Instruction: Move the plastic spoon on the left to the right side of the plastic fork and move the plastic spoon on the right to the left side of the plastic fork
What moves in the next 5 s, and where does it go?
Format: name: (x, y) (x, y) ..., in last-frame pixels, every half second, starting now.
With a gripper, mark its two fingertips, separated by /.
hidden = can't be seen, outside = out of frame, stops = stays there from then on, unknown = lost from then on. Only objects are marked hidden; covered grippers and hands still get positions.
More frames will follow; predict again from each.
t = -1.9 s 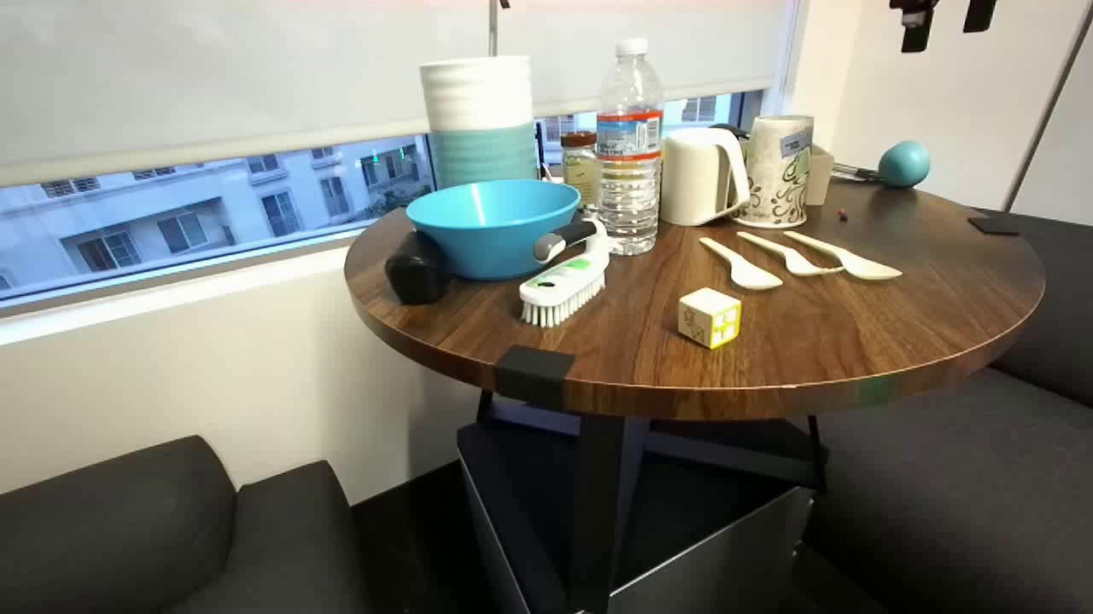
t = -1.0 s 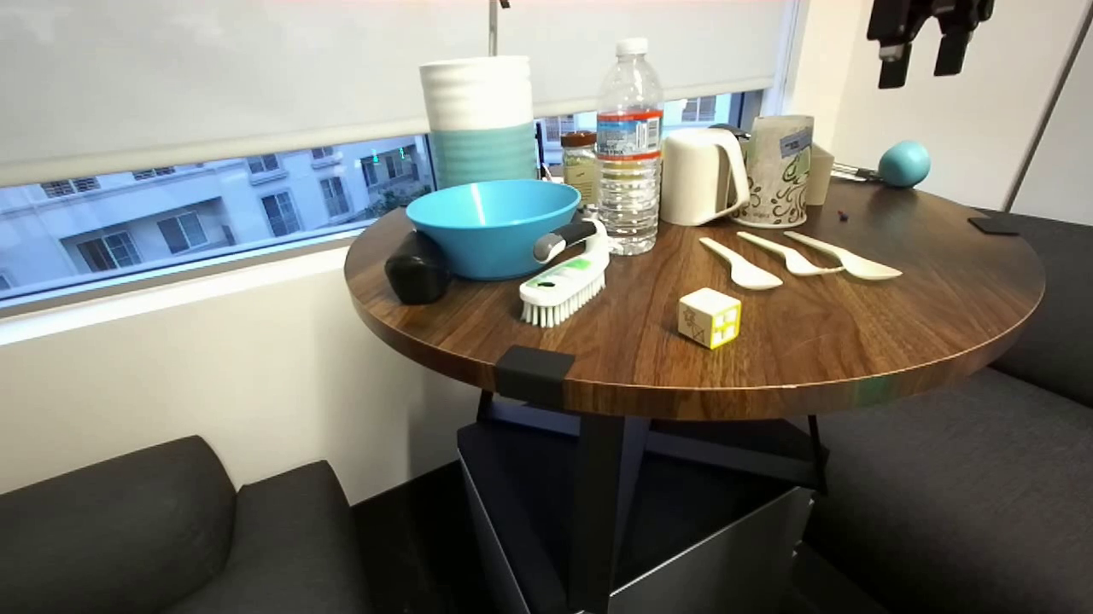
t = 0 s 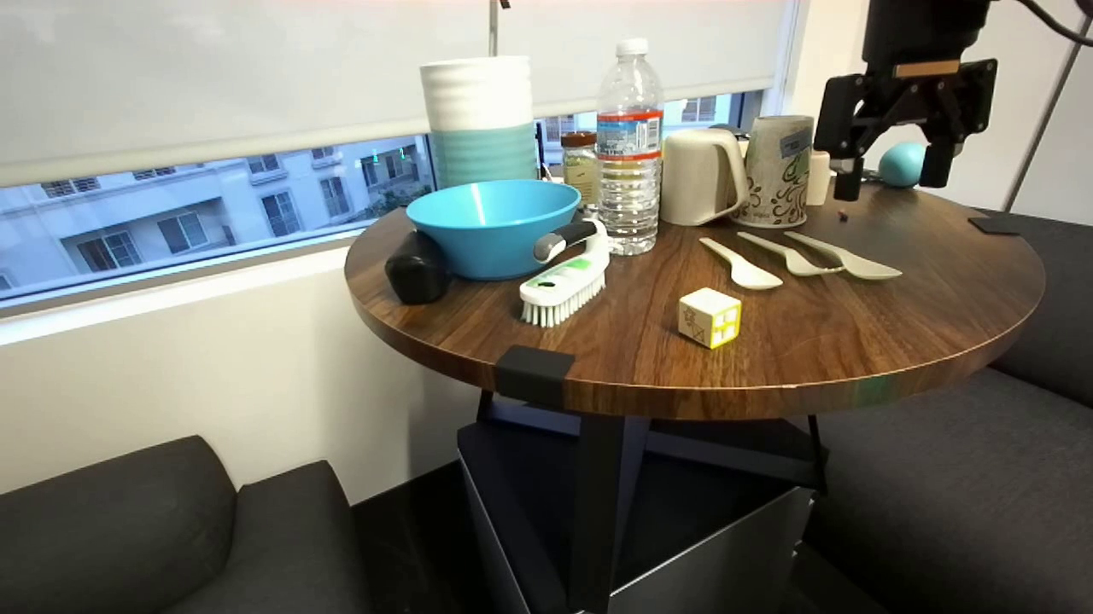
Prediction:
cream plastic spoon: (740, 264) (740, 264) (740, 264) (740, 264) (740, 264) (740, 264) (742, 265) (748, 266) (760, 242) (862, 213) (913, 232)
gripper: (928, 186)/(848, 199) (901, 219)/(822, 232) (852, 214)/(774, 222) (815, 204)/(731, 210) (788, 235)/(707, 246) (767, 243)/(705, 251) (760, 252)/(708, 258) (739, 260)/(727, 262) (744, 243)/(732, 245) (846, 206)/(833, 209) (902, 232)/(890, 236)

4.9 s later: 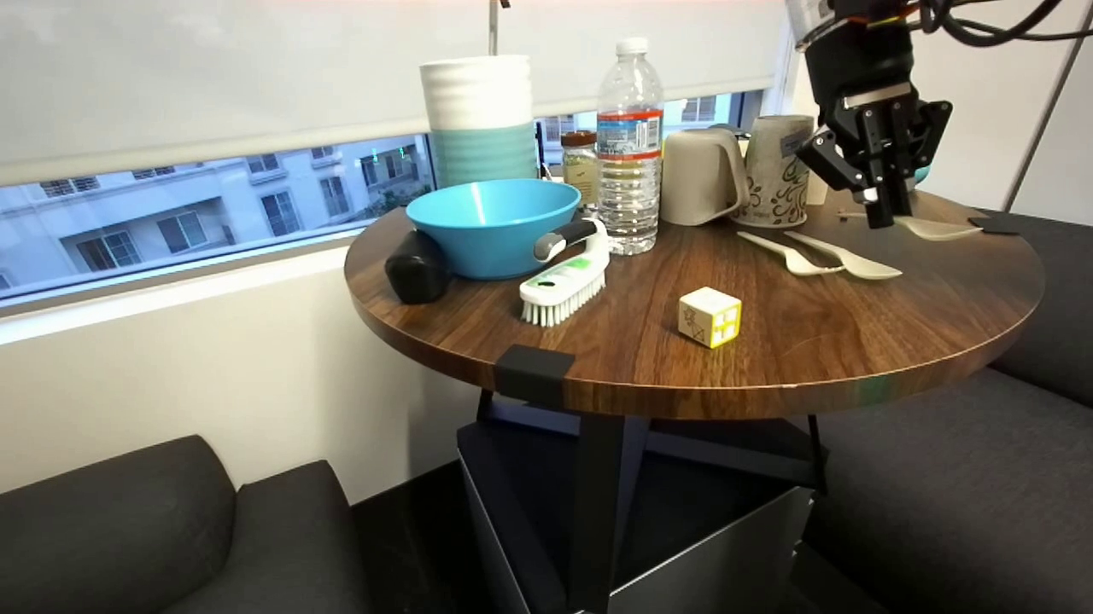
cream plastic spoon: (917, 225) (901, 249) (895, 252) stops
cream plastic spoon: (847, 258) (847, 258) (847, 258) (847, 258) (847, 258) (847, 258) (847, 258) (848, 258) (848, 259) (844, 253) (819, 224)
gripper: (896, 221)/(883, 225) (889, 245)/(877, 248) (897, 215)/(842, 225) (888, 214)/(805, 223) (870, 231)/(792, 239) (856, 237)/(799, 243) (860, 229)/(786, 236) (851, 234)/(786, 239) (836, 245)/(804, 248) (820, 244)/(809, 245) (791, 207)/(781, 208)

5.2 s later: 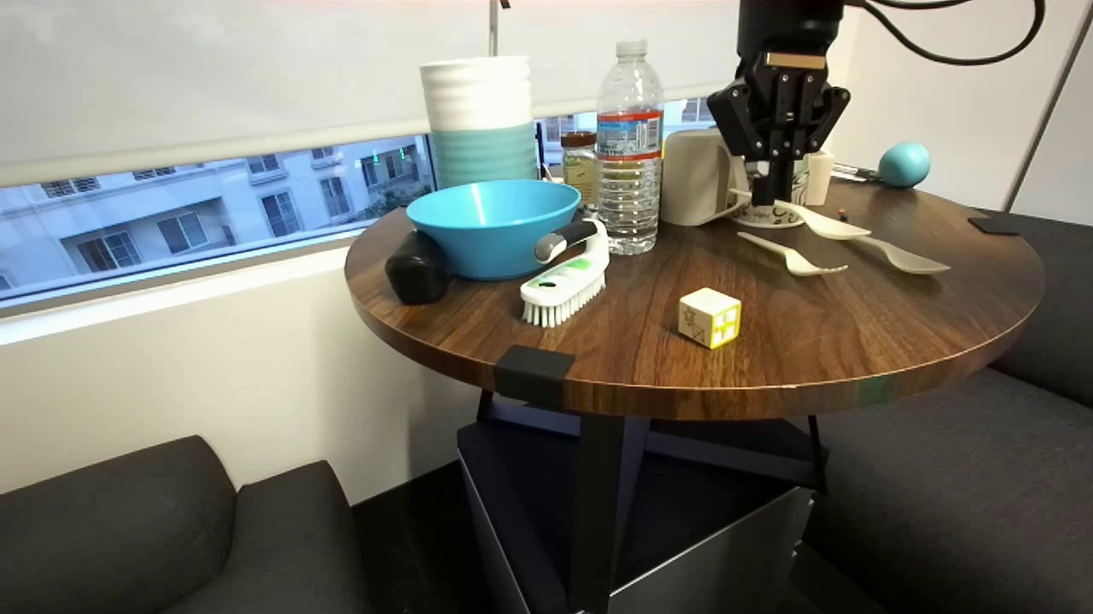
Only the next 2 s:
cream plastic spoon: (808, 217) (779, 250) (763, 265) stops
gripper: (777, 204)/(766, 205) (753, 239)/(743, 240) (739, 253)/(727, 254) (753, 213)/(703, 215) (829, 146)/(746, 145)

